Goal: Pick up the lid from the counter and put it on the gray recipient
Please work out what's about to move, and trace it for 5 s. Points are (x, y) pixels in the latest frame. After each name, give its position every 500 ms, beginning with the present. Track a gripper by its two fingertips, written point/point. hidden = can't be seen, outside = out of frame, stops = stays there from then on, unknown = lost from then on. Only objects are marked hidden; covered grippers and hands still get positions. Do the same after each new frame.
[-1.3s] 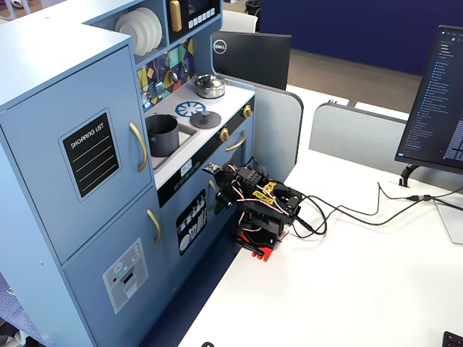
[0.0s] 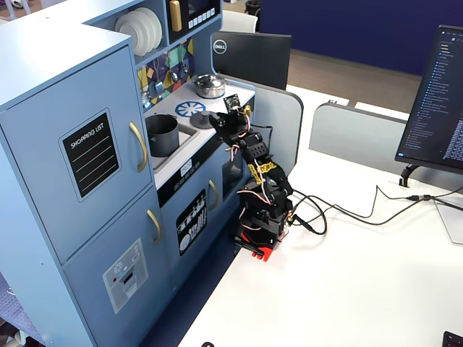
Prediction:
gray pot lid: (205, 119) (205, 119) (206, 120) (206, 121) (206, 120) (206, 120) (197, 109) (183, 101) (172, 113) (163, 122) (162, 123)
black robot gripper: (210, 115)/(212, 114) (203, 116)/(210, 115) (198, 116)/(209, 115) (198, 115)/(208, 115) (199, 115)/(207, 114) (201, 116)/(206, 114) (193, 107)/(198, 103) (179, 100)/(184, 95) (167, 112)/(172, 108) (157, 123)/(162, 118) (154, 124)/(160, 119)

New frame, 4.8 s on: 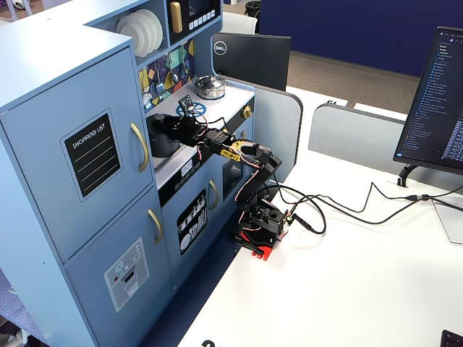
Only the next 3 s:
black robot gripper: (154, 124)/(159, 119) (155, 125)/(161, 119) (150, 134)/(169, 119) (188, 163)/(203, 161) (206, 183)/(216, 185) (210, 197)/(216, 198) (214, 210)/(216, 212)

